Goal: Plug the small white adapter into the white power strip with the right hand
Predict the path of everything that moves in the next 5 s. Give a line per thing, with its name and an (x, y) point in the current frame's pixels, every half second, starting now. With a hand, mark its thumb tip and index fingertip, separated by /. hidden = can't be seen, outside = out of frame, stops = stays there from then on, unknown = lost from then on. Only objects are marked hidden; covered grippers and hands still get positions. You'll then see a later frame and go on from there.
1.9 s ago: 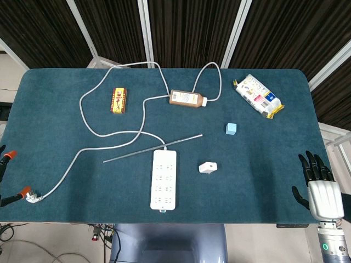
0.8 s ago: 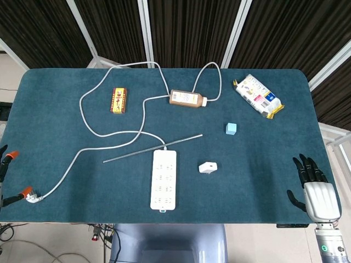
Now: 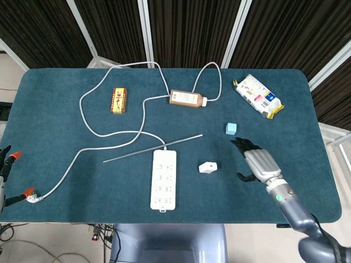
small white adapter: (208, 168) (208, 168) (208, 168) (208, 168) (208, 168) (208, 167) (207, 167) (205, 166) (201, 163) (199, 160) (185, 162)
right robot hand: (238, 174)/(231, 141) (208, 174)/(200, 143) (207, 174)/(198, 146) (208, 174)/(201, 153) (207, 174)/(201, 157) (206, 173)/(203, 159) (206, 172)/(203, 160) (203, 171)/(201, 160) (199, 168)/(198, 157) (197, 164)/(195, 153) (182, 168)/(181, 156)

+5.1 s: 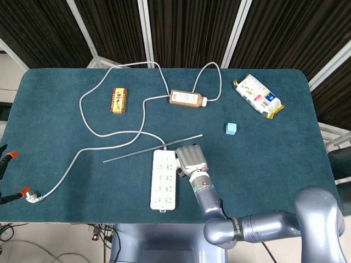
small white adapter: (182, 163) (180, 161) (175, 162) (173, 162) (174, 163) (174, 163) (174, 163) (174, 164) (174, 165) (172, 166) hidden
right robot hand: (179, 169)/(178, 157) (177, 167)/(176, 155) (172, 168)/(172, 156) (171, 168)/(169, 156) (171, 169)/(169, 157) (171, 169)/(170, 157) (172, 169)/(171, 156) (171, 170)/(169, 158) (170, 171)/(169, 159) (169, 172)/(167, 160) (167, 173)/(166, 161)

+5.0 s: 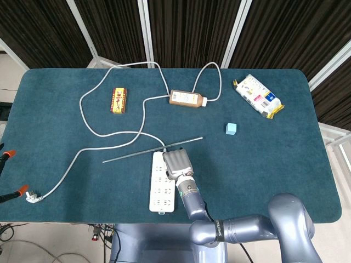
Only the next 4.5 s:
right robot hand: (167, 173)/(166, 161) (168, 173)/(166, 161) (167, 173)/(166, 161) (167, 174)/(165, 161) (168, 174)/(165, 160) (169, 175)/(163, 156) (174, 177)/(165, 156) (182, 169)/(173, 145) (218, 159)/(213, 126) (269, 187)/(269, 156)

